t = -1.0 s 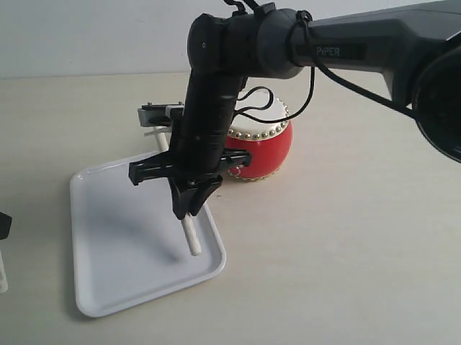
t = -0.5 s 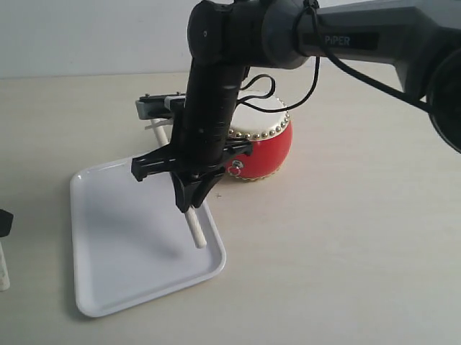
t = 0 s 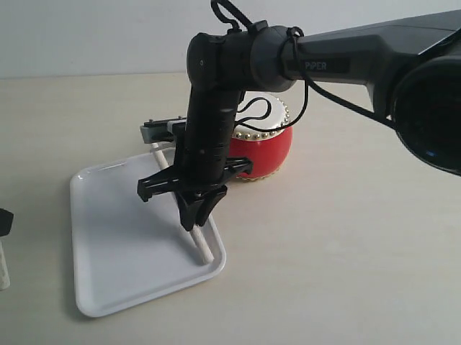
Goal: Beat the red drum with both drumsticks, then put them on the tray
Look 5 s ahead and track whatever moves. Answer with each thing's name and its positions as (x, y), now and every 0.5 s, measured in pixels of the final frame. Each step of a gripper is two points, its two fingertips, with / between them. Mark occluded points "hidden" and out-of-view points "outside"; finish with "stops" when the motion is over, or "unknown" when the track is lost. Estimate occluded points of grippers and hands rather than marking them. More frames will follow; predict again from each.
white wooden drumstick: (181, 203) (167, 215) (168, 216) (179, 211) (172, 214) stops
white wooden drumstick: (0, 198) (0, 196) (44, 198) (92, 184) (100, 199) (120, 207) (144, 212) (158, 215) stops
robot's left gripper: outside/(10, 226) outside/(10, 226) (55, 250)/(68, 248) (120, 225)/(130, 218) (116, 232)/(127, 225) (118, 243)/(128, 236) (112, 247)/(136, 229) (75, 180)/(76, 180) outside outside outside
robot's right gripper: (187, 226)/(197, 223) (185, 230)/(201, 225) (168, 171)/(191, 164) (153, 121)/(178, 114) (160, 120)/(184, 112) (159, 119)/(183, 111) (159, 119)/(183, 111) (201, 50)/(203, 50) (330, 55)/(331, 55) (389, 82)/(389, 82) (388, 81)/(388, 81)

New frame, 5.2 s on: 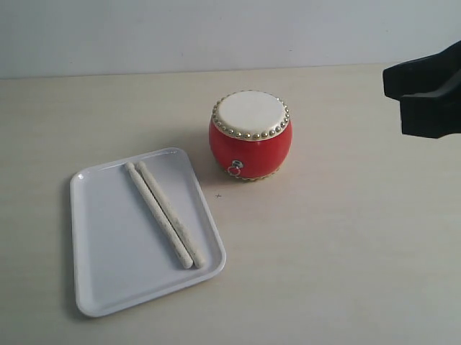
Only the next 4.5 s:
robot's right gripper: (388, 81)/(388, 81) (388, 80)/(389, 80) (388, 80)/(389, 80) (388, 80)/(389, 80) (393, 78)/(393, 78) outside outside outside stops

